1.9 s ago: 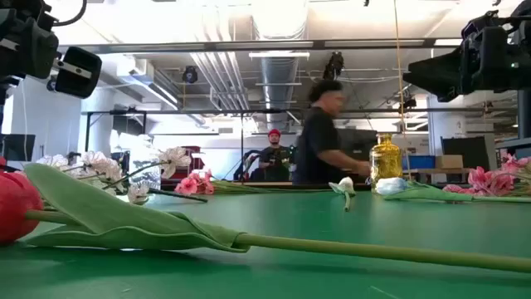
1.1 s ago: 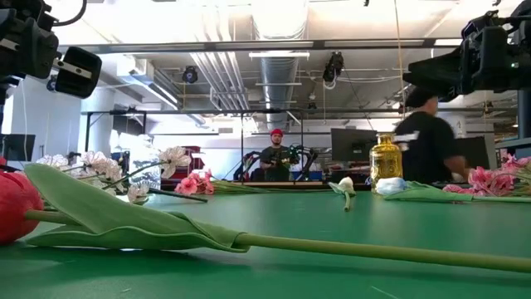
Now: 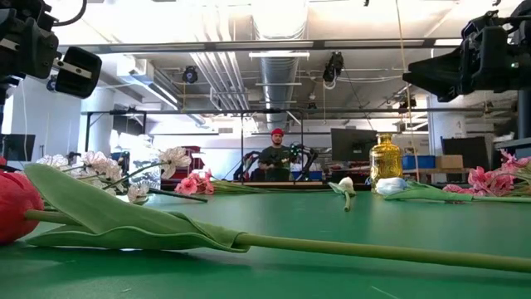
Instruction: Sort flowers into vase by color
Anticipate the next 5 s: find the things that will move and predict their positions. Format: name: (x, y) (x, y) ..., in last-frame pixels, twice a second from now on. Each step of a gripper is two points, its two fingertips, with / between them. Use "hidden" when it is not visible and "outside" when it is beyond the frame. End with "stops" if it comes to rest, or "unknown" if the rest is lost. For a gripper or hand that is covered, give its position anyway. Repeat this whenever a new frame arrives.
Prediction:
robot's left gripper: (20, 23)/(8, 18) (20, 23)/(8, 18) (9, 25)/outside (22, 26)/(10, 22) outside outside outside (146, 30)/(144, 25) (150, 10)/(149, 4) stops
robot's right gripper: (407, 80)/(401, 87) (407, 80)/(401, 87) (407, 80)/(401, 87) (407, 80)/(401, 87) (406, 72)/(402, 91) (414, 42)/(404, 69) (381, 54)/(378, 80) (396, 97)/(410, 117) (417, 75)/(428, 100) (406, 121)/(418, 137) (408, 164)/(419, 169)

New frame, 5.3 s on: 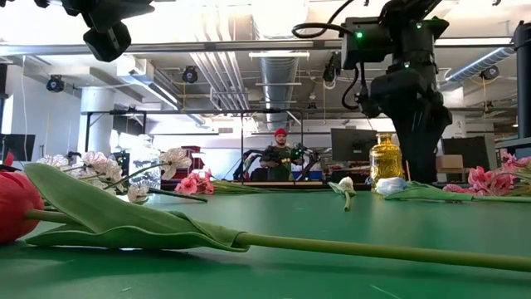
pale blue tulip: (423, 192) (423, 192) (420, 192) (396, 167) (351, 95) (367, 53) (387, 20) (395, 34) (392, 49) (392, 67) (396, 81)
robot's left gripper: (153, 10)/(151, 4) (152, 13)/(151, 7) (152, 23)/(151, 18) (154, 31)/(153, 25) (158, 29)/(157, 24) (165, 23)/(164, 18) (169, 28)/(168, 23) (171, 22)/(170, 17) stops
robot's right gripper: (408, 161)/(422, 167) (415, 184)/(430, 184) (421, 218)/(428, 215) (396, 188)/(396, 188) (334, 91)/(334, 91) (336, 17)/(336, 17) (386, 5)/(386, 5) (392, 23)/(392, 23) (385, 42)/(387, 42) (381, 57)/(393, 60) (384, 76)/(407, 82)

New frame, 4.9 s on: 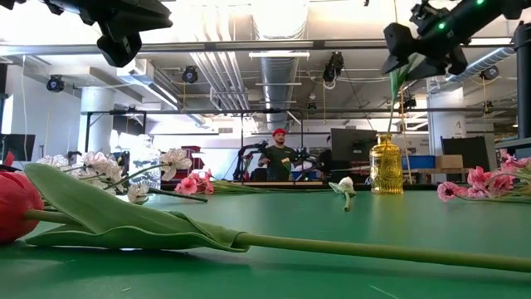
robot's left gripper: (172, 23)/(171, 17) (172, 23)/(171, 18) (179, 35)/(179, 31) (183, 23)/(183, 19) (171, 6)/outside (35, 30)/(33, 20) (7, 21)/(5, 11) outside outside outside outside
robot's right gripper: (381, 73)/(403, 78) (391, 90)/(416, 101) (401, 114)/(424, 131) (405, 111)/(421, 132) (393, 88)/(402, 126) (468, 91)/(479, 144) (496, 116)/(513, 158) (463, 90)/(473, 136) stops

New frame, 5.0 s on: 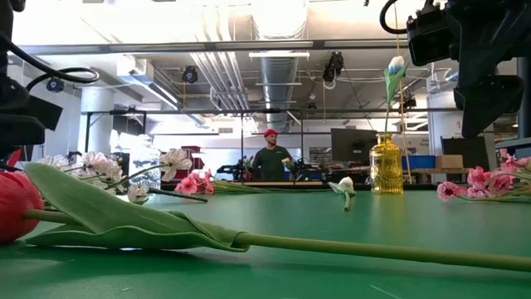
small red flower: hidden (46, 169) (106, 58) hidden hidden (161, 23) (159, 32) (156, 41) (156, 49) (158, 54) (159, 59)
robot's left gripper: outside outside (93, 60)/(93, 60) outside outside (161, 14)/(161, 14) (157, 24)/(157, 24) (153, 36)/(153, 36) (157, 42)/(157, 42) (158, 46)/(158, 46) (162, 59)/(162, 59)
robot's right gripper: (467, 90)/(470, 136) (462, 91)/(464, 135) (460, 92)/(456, 134) (444, 60)/(432, 111) (379, 39)/(379, 83) (355, 46)/(362, 82) (350, 51)/(358, 82) stops

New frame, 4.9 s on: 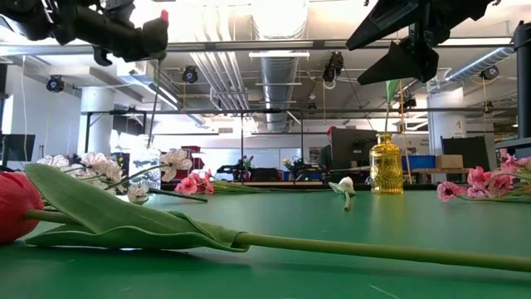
small red flower: (159, 58) (160, 61) (160, 62) (161, 80) (161, 98) stops
robot's left gripper: (161, 57)/(161, 57) (162, 59)/(162, 59) (162, 61)/(162, 61) (153, 69)/(157, 69) (144, 83)/(156, 82) (128, 95)/(140, 90) (122, 99)/(132, 90) (49, 104)/(58, 85) outside outside outside
robot's right gripper: (346, 50)/(357, 82) (347, 50)/(357, 82) (347, 51)/(357, 83) (347, 51)/(357, 82) (347, 52)/(357, 82) (350, 61)/(363, 91) (353, 61)/(364, 93) (353, 62)/(364, 93) (402, 51)/(400, 103) outside outside

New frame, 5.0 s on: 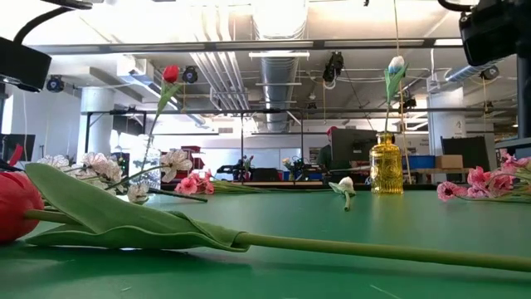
white blossom sprig: (106, 173) (106, 173) (113, 175) (116, 117) (129, 32) (155, 21) (200, 21) (220, 21) (226, 21) (229, 18) (238, 15)
robot's left gripper: outside outside outside (6, 168)/(6, 168) outside outside (222, 8)/(222, 8) (232, 25)/(232, 25) (236, 17)/(236, 17) (235, 19)/(237, 13) (215, 37)/(220, 22)
robot's right gripper: outside outside outside (493, 116)/(491, 152) (408, 85)/(407, 118) (294, 14)/(303, 41) outside/(271, 19) outside/(244, 25) outside/(238, 19) outside/(226, 4) outside

